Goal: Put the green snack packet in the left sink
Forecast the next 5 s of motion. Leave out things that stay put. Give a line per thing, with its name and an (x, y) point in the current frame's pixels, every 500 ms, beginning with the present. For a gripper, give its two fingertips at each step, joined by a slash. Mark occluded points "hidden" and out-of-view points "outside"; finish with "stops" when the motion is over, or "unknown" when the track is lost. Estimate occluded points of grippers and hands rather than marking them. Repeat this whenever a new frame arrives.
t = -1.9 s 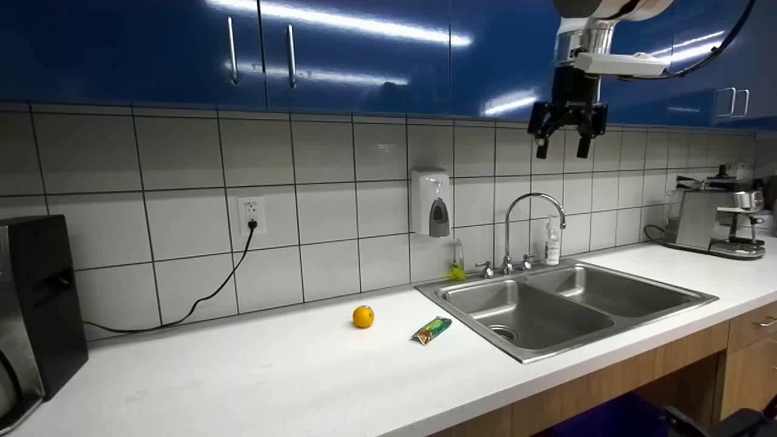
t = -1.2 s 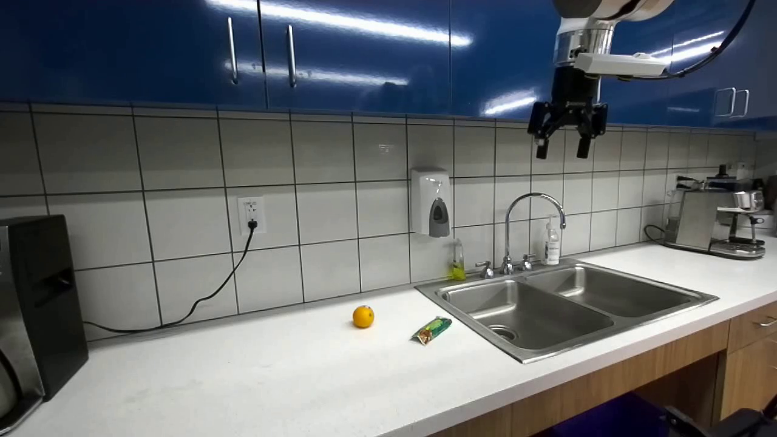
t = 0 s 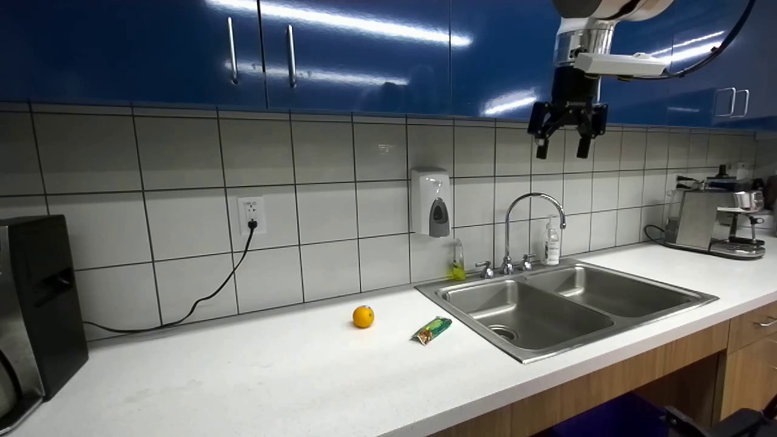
gripper: (579, 157)/(544, 159) (579, 157)/(544, 159) (579, 157)/(544, 159) (579, 157)/(544, 159) (579, 157)/(544, 159) (579, 157)/(544, 159) (571, 173)/(536, 175) (541, 213)/(509, 217) (513, 245)/(482, 252) (491, 274)/(461, 282) (471, 288)/(441, 296)

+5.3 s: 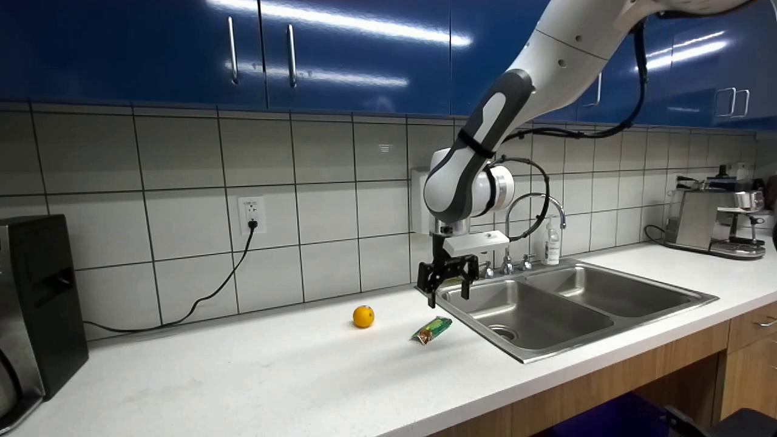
gripper: (463, 297)/(433, 306) (449, 312)/(420, 321) (444, 316)/(416, 325) (446, 316)/(418, 326) (445, 316)/(417, 325) (445, 316)/(418, 326) (447, 318)/(418, 327) (448, 318)/(418, 325) (447, 321)/(415, 326) stops

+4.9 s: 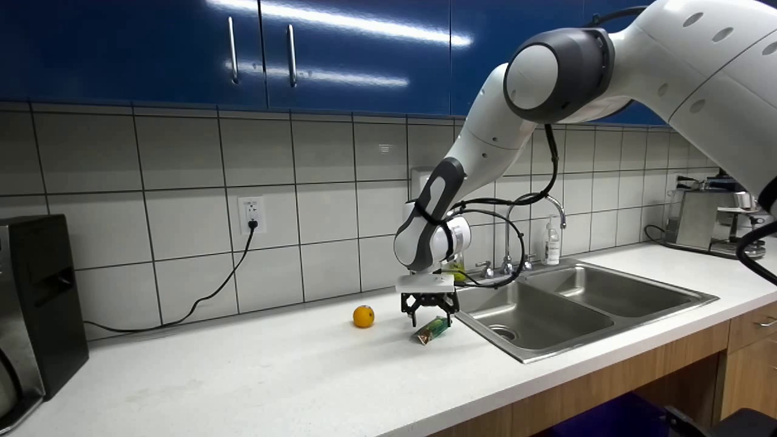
green snack packet: (431, 330) (431, 330) (431, 330) (431, 330) (431, 329) (431, 326) (430, 311) (433, 306) (438, 303) (452, 302) (472, 300)
gripper: (448, 324)/(416, 325) (450, 324)/(418, 324) (453, 326)/(423, 326) (443, 328)/(427, 327) (441, 328)/(428, 327) (441, 325)/(428, 325) (439, 311)/(426, 311) (442, 306)/(428, 307) (446, 306)/(433, 309) (458, 304)/(444, 307) (477, 301)/(464, 303)

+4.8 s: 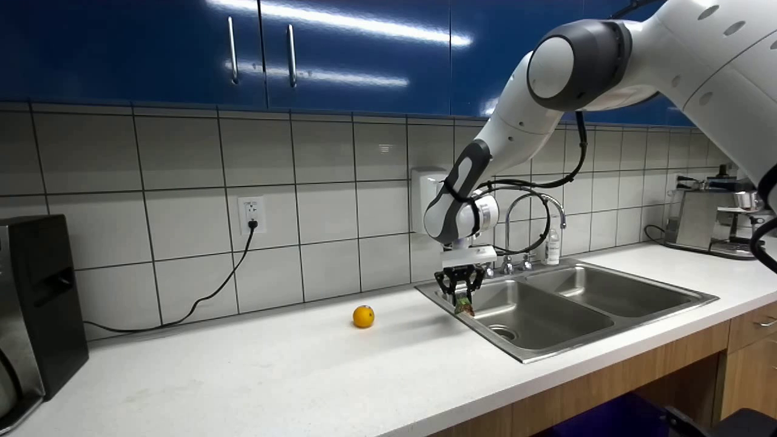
green snack packet: (463, 300) (486, 301) (509, 302) (527, 308) (532, 320) (530, 326) (526, 333) (522, 337) (519, 341) stops
gripper: (468, 302)/(455, 304) (492, 300)/(478, 302) (516, 302)/(502, 303) (534, 307)/(521, 308) (540, 319)/(526, 320) (537, 325)/(523, 326) (533, 330)/(520, 331) (530, 336)/(517, 337) (526, 341)/(513, 342) (527, 343)/(513, 344) (529, 336)/(502, 339)

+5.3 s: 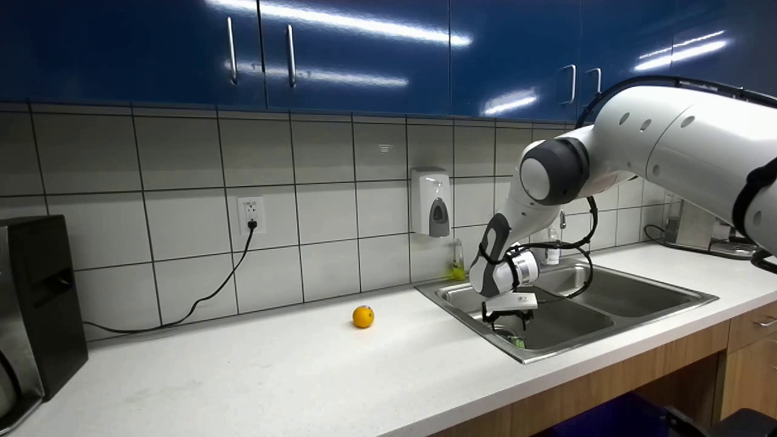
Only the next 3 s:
gripper: (523, 328)/(496, 331) (517, 312)/(490, 316) (506, 304)/(480, 311) (509, 306)/(484, 314) (514, 304)/(488, 313) (518, 308)/(490, 317) (528, 308)/(500, 318)

